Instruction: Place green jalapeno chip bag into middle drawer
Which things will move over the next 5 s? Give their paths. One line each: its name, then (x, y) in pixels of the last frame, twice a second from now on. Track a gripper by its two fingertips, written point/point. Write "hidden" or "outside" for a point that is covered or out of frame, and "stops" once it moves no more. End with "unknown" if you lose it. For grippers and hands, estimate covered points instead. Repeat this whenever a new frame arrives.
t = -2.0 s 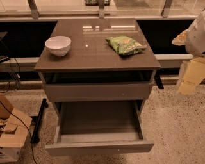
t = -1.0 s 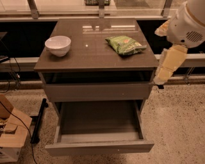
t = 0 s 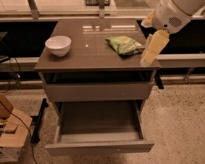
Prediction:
robot gripper with yellow fingers: (144, 65)/(142, 24) (134, 65)/(138, 29) (125, 61)/(133, 29) (119, 55)/(130, 29) (119, 54)/(131, 31) (119, 54)/(131, 35) (121, 55)/(131, 37) (123, 53)/(129, 41) (126, 51)/(128, 45) (124, 50)/(127, 44) (123, 50)/(127, 43)

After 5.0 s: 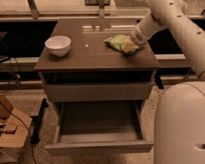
green jalapeno chip bag: (123, 44) (123, 44) (123, 44) (123, 44) (123, 44) (123, 44) (122, 43) (121, 41) (117, 38) (117, 43) (125, 63)
robot gripper with yellow fingers: (123, 50)/(127, 43) (119, 53)/(128, 38) (119, 54)/(129, 36) (120, 54)/(131, 36) (121, 54)/(133, 36) (125, 54)/(133, 41) (126, 52)/(129, 46) (128, 47)/(129, 42) (127, 44)/(128, 38) (129, 49)/(131, 41) (139, 69)/(140, 59)

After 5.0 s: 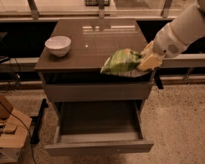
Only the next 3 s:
green jalapeno chip bag: (125, 63) (129, 90) (131, 111) (126, 114) (120, 121) (115, 124) (111, 125)
robot gripper with yellow fingers: (139, 69)/(140, 59) (142, 94)/(143, 87) (141, 115)/(142, 110) (135, 118)/(137, 113) (128, 125)/(130, 120) (123, 128)/(125, 123) (118, 129)/(120, 125)

